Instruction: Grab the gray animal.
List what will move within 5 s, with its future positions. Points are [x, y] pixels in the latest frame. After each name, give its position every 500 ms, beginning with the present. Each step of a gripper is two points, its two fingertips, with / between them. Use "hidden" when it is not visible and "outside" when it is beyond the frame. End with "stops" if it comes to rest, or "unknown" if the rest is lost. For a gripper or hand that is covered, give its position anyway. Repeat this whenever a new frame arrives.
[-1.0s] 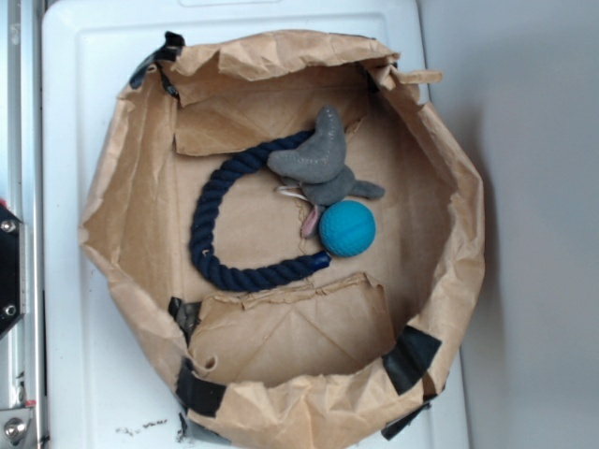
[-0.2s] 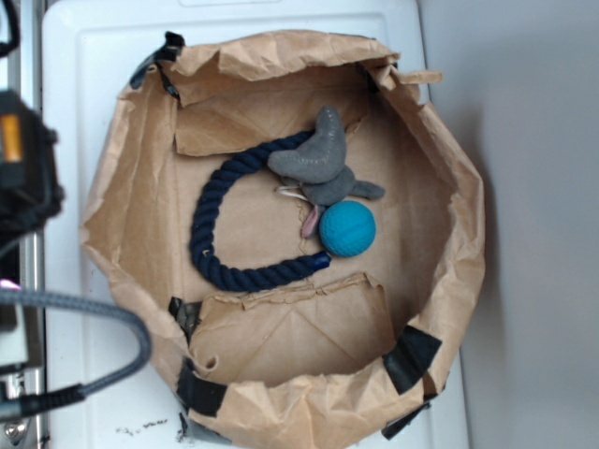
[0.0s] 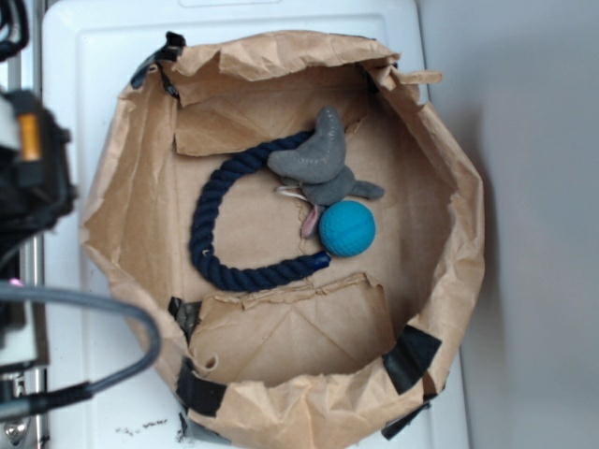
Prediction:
gray plush animal: [321, 168] [321, 168] [321, 168] hidden hidden hidden hidden [321, 168] [321, 170] [325, 176] [336, 188]
blue rubber ball: [347, 228] [347, 228] [347, 228] [347, 228] [347, 228] [347, 228] [347, 228] [347, 228] [348, 229] [352, 234] [358, 245]
black robot gripper: outside [9, 192]/[108, 192] [206, 192]/[304, 198] [266, 193]/[364, 202] [262, 201]/[360, 213] [278, 186]/[372, 206] [304, 161]/[391, 194] [330, 136]/[410, 182] [296, 129]/[370, 171] [293, 152]/[354, 183] [319, 165]/[357, 183]

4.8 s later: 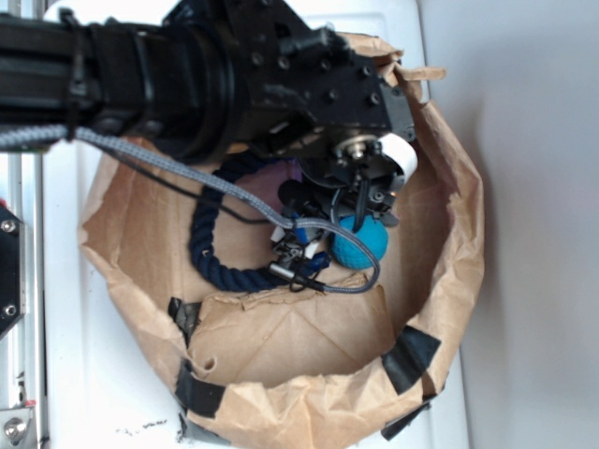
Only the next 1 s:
gray plush animal: [332, 186] [340, 190] [349, 193]
blue rubber ball: [359, 241] [357, 250] [354, 259]
black robot gripper: [316, 165]/[354, 183] [324, 165]/[362, 184] [332, 165]/[371, 184]

